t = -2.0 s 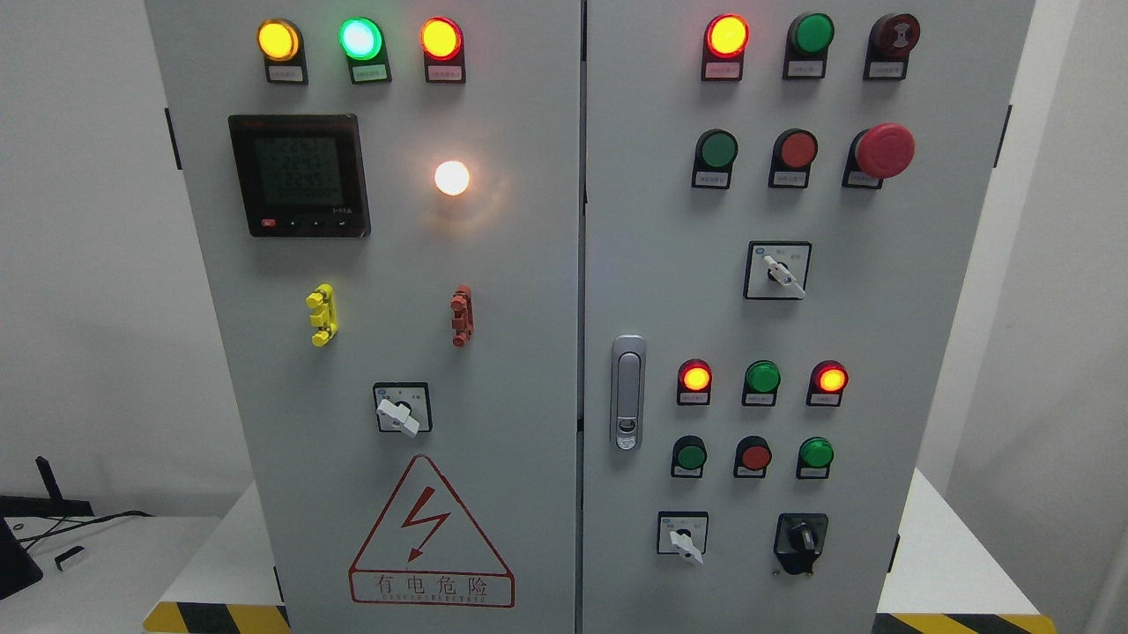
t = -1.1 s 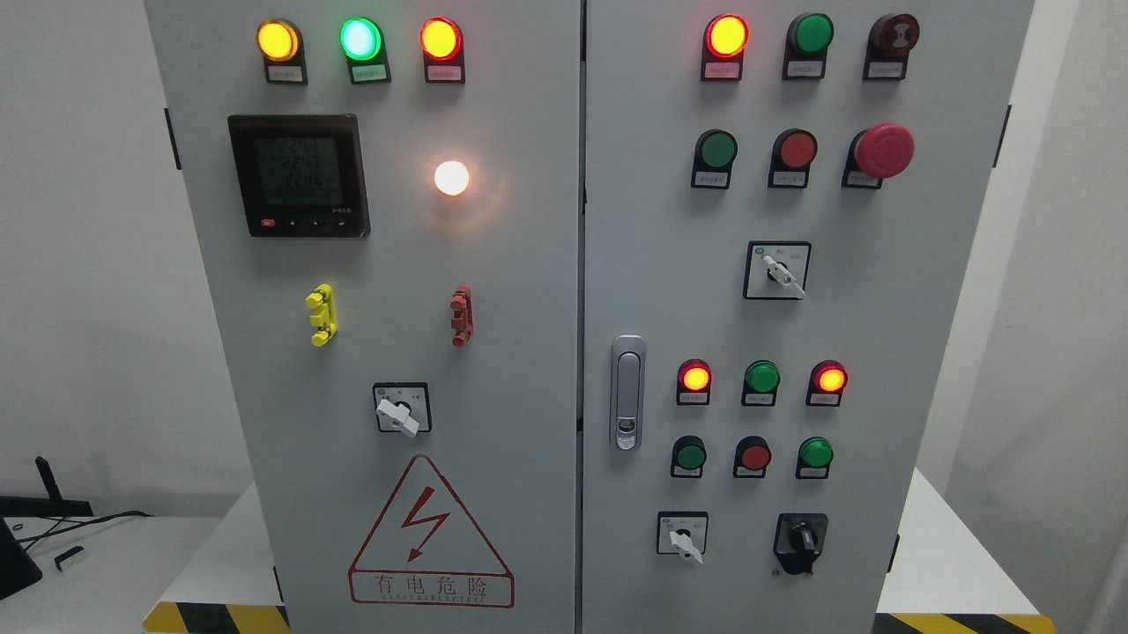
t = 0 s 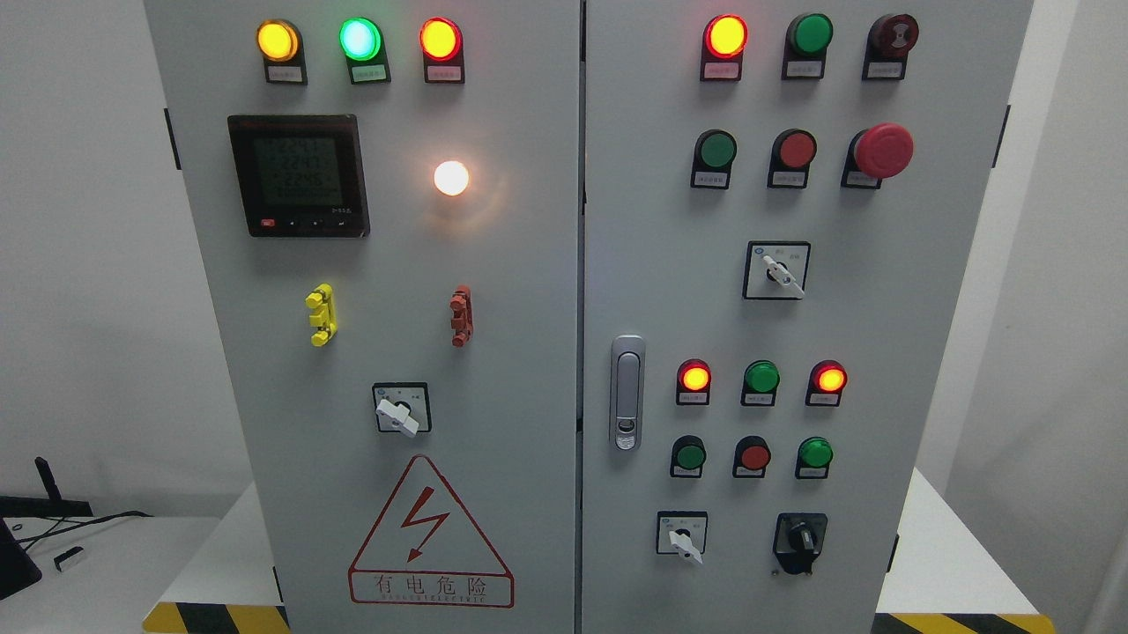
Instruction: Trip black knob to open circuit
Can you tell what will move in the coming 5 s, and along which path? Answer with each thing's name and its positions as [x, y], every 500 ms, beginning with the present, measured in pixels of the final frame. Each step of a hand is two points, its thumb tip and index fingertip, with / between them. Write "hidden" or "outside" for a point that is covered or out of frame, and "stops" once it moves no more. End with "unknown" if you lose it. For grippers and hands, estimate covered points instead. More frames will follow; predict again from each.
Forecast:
five-fingered robot hand: outside outside outside outside outside outside [899, 622]/[913, 618] [888, 605]/[901, 603] [874, 583]/[886, 584] [850, 571]/[863, 571] [832, 564]/[845, 564]

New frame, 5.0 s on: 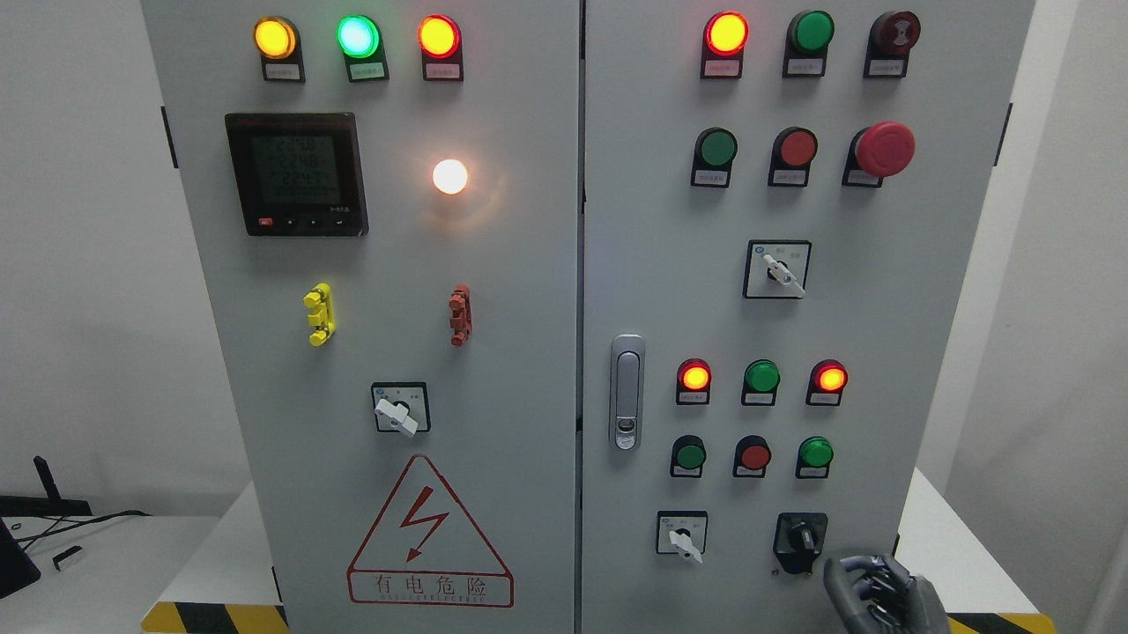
five-fingered robot hand: [832, 564]/[844, 564] [820, 560]/[832, 562] [812, 561]/[824, 562] [808, 566]/[820, 566] [806, 569]/[819, 569] [804, 568]/[816, 568] [796, 567]/[810, 566] [779, 566]/[798, 564] [766, 565]/[789, 566] stops

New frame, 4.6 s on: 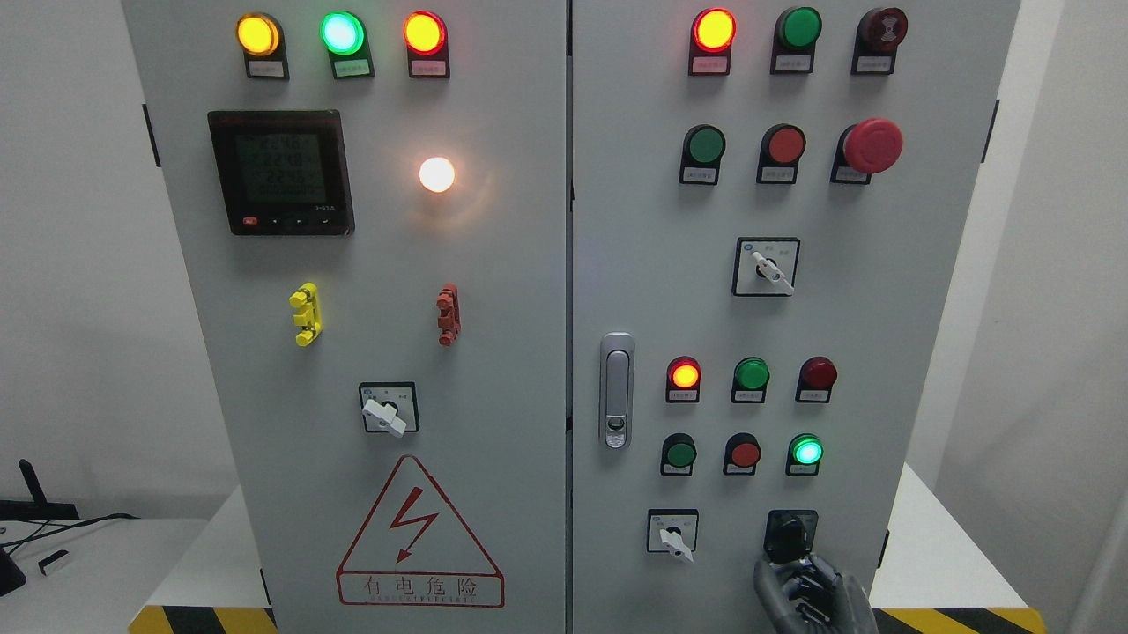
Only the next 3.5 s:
five-fingered robot hand: [761, 565]/[786, 569] [769, 567]/[791, 569] [777, 569]/[795, 570] [784, 571]/[800, 571] [791, 571]/[806, 571] [799, 580]/[813, 579] [809, 606]/[821, 606] outside

